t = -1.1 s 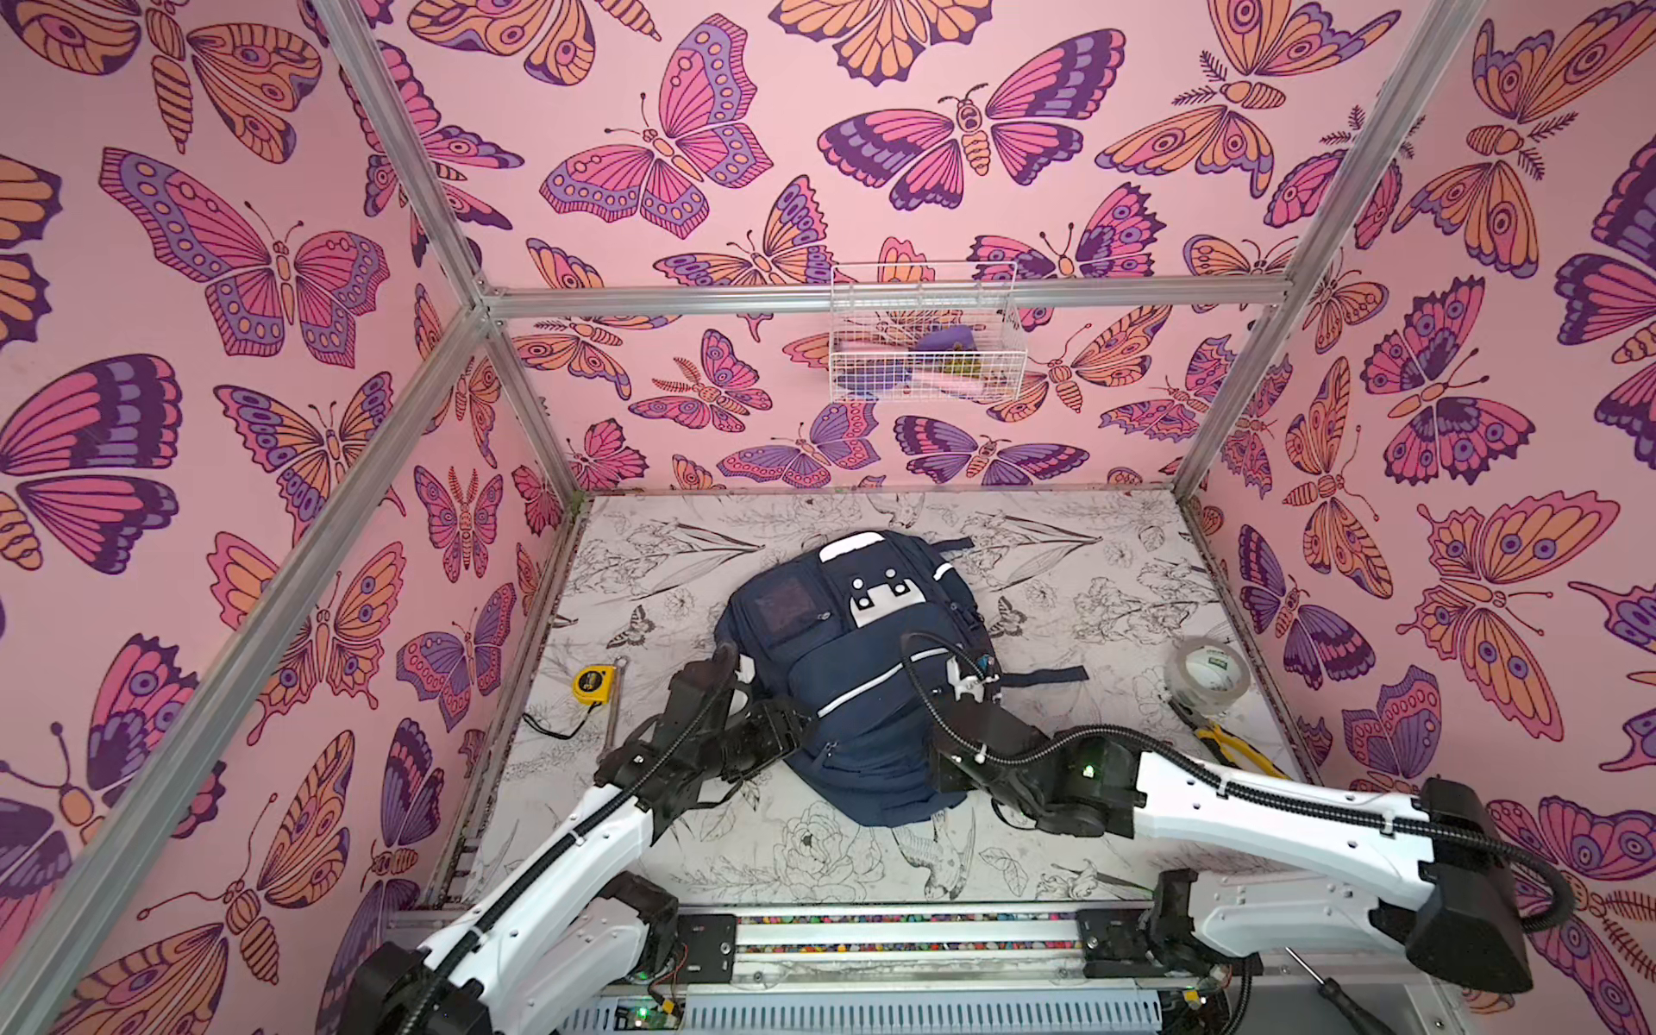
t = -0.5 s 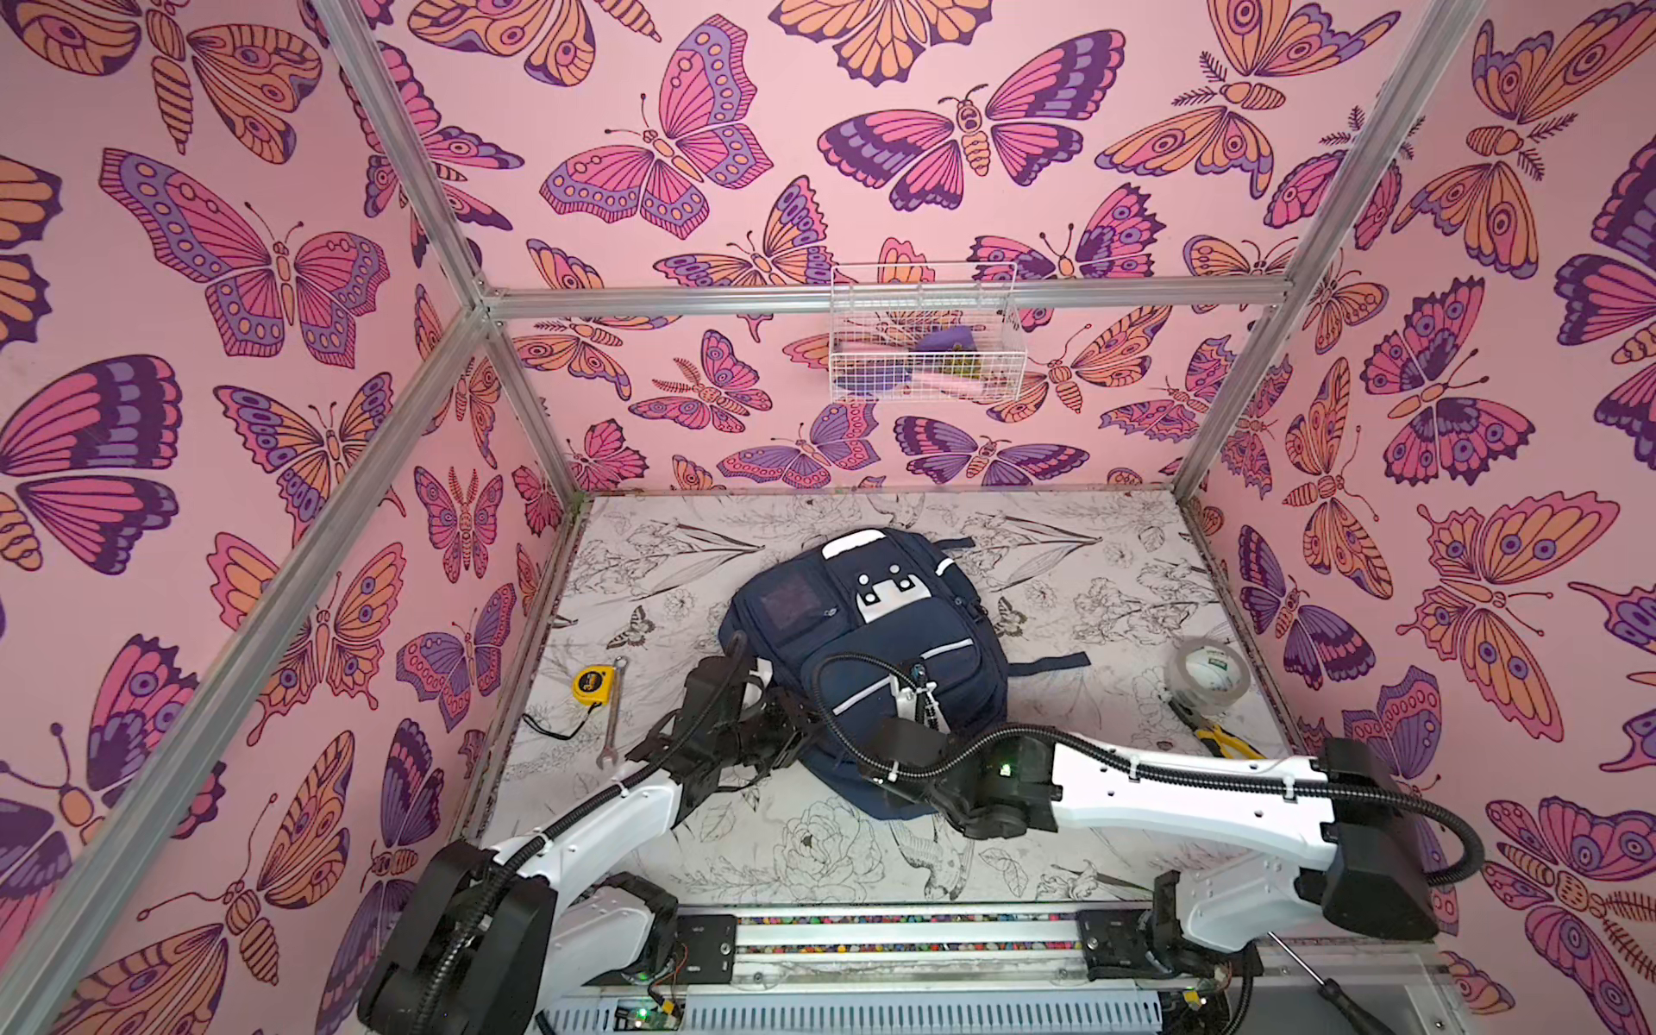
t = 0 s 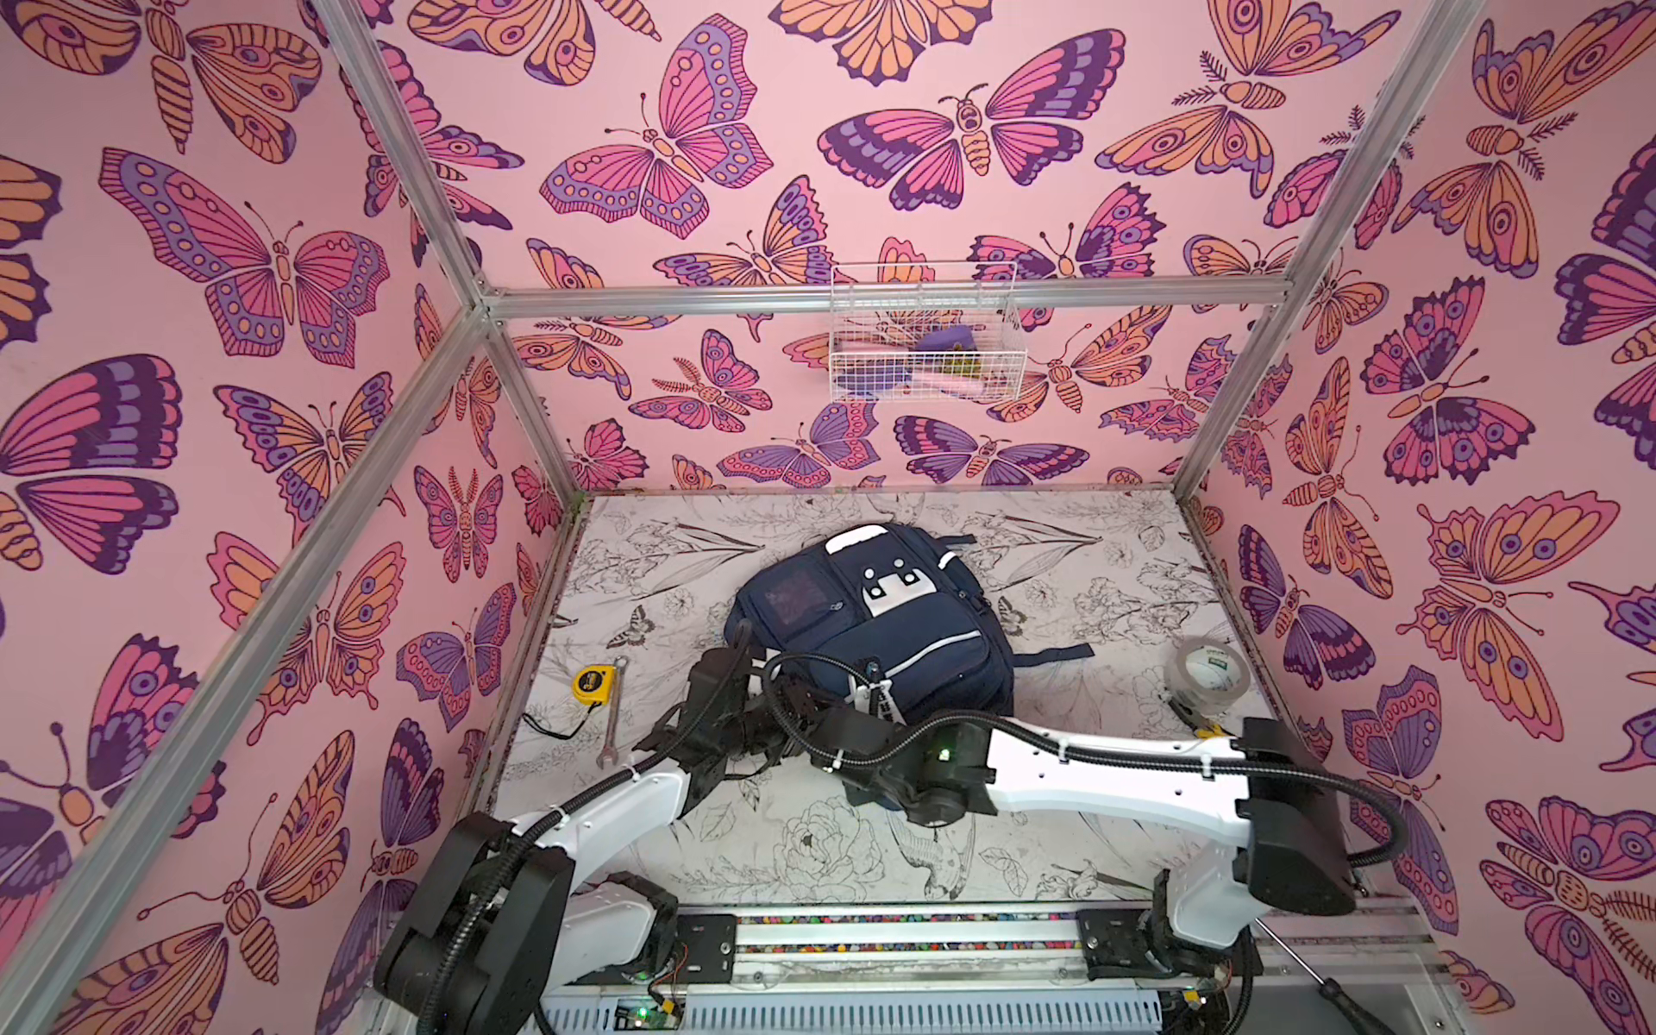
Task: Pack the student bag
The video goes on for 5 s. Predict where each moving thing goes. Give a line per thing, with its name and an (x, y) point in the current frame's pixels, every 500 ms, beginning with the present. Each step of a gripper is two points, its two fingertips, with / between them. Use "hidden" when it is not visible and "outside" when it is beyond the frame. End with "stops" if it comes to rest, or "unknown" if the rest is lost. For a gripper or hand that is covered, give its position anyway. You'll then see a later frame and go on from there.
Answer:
robot's left gripper: (835, 717)/(844, 703) (839, 714)/(847, 700) (839, 715)/(847, 701) (837, 719)/(849, 698) (833, 731)/(849, 708) (853, 729)/(867, 708) (861, 719)/(866, 711) (857, 715)/(859, 711) (799, 695)/(802, 691) (785, 700)/(806, 674) (839, 733)/(860, 705)
robot's right gripper: (852, 756)/(878, 749) (847, 748)/(873, 745) (847, 744)/(864, 744) (857, 749)/(861, 749) (872, 749)/(875, 748) (873, 745)/(876, 744) (880, 744)/(883, 743) (918, 726)/(921, 726) (947, 710)/(950, 709) (895, 740)/(899, 739) (896, 740)/(899, 740)

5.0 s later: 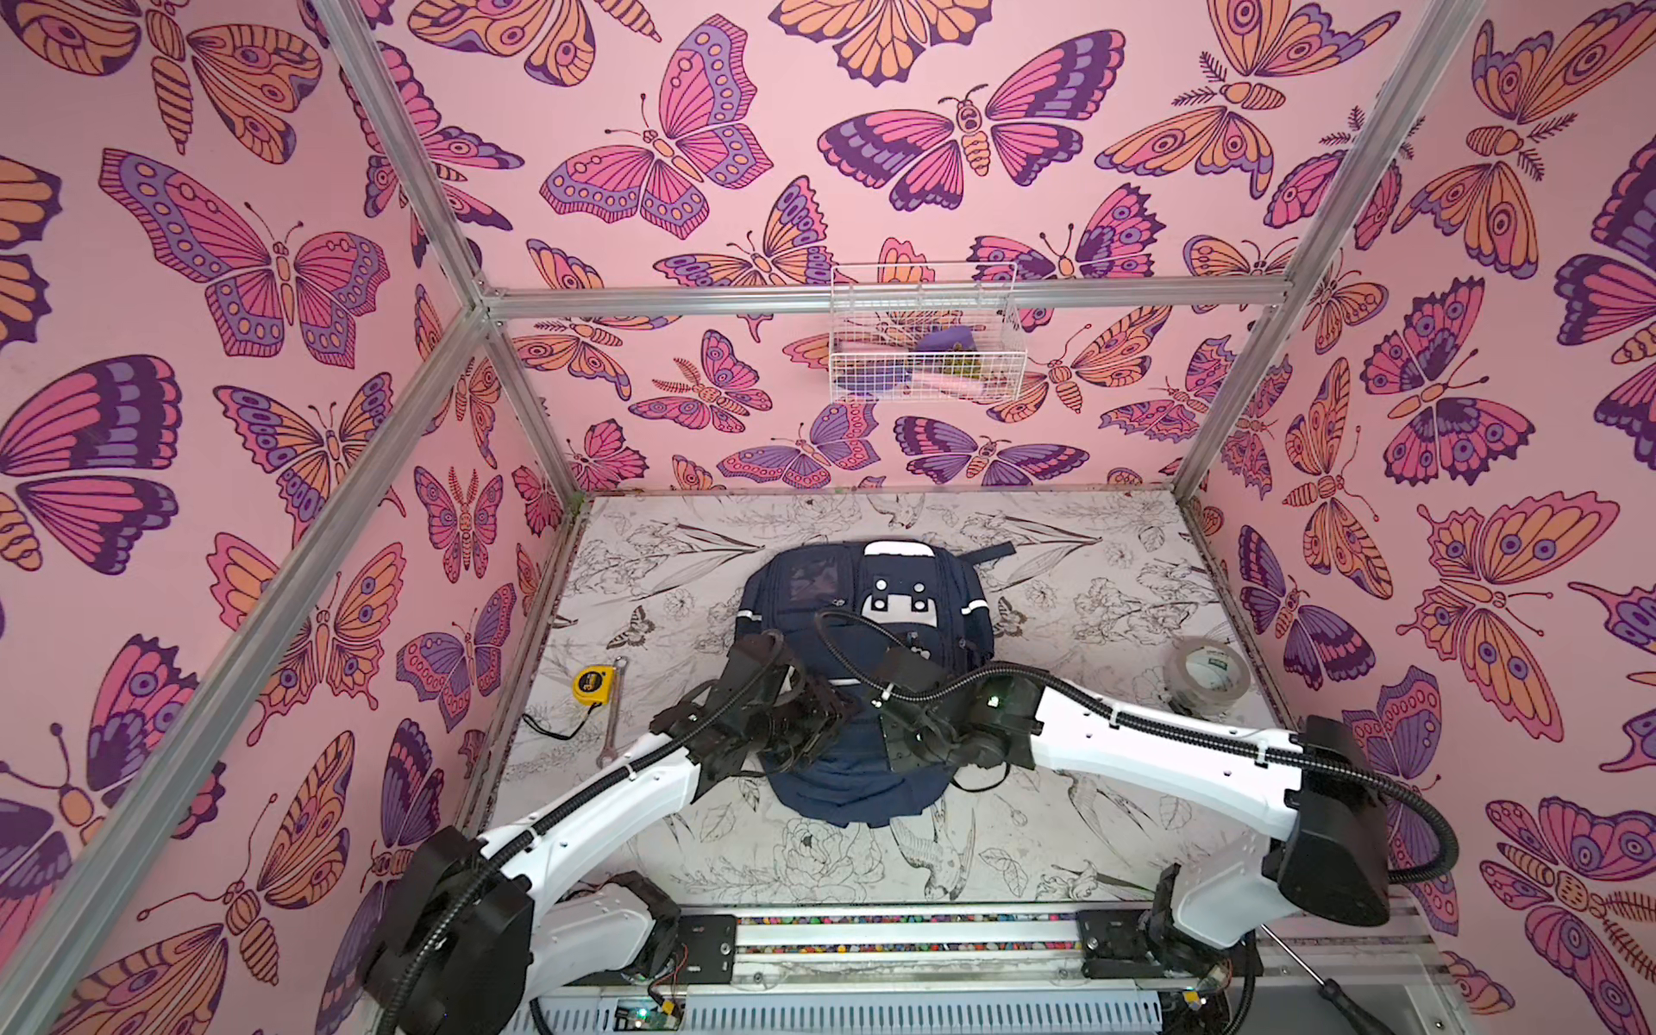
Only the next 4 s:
robot's left gripper: (839, 733)/(860, 705) (852, 707)/(853, 705) (852, 709)/(853, 707) (856, 710)/(858, 709) (856, 721)/(872, 707) (795, 657)/(848, 639) (654, 648)/(721, 638) (633, 653)/(693, 644) (653, 636)/(713, 635)
robot's right gripper: (896, 740)/(899, 740) (908, 732)/(911, 731) (968, 708)/(971, 708) (975, 690)/(978, 690) (982, 675)/(1010, 672) (1052, 659)/(1127, 666) (1121, 678)/(1198, 695) (1083, 644)/(1150, 653) (1074, 636)/(1135, 641)

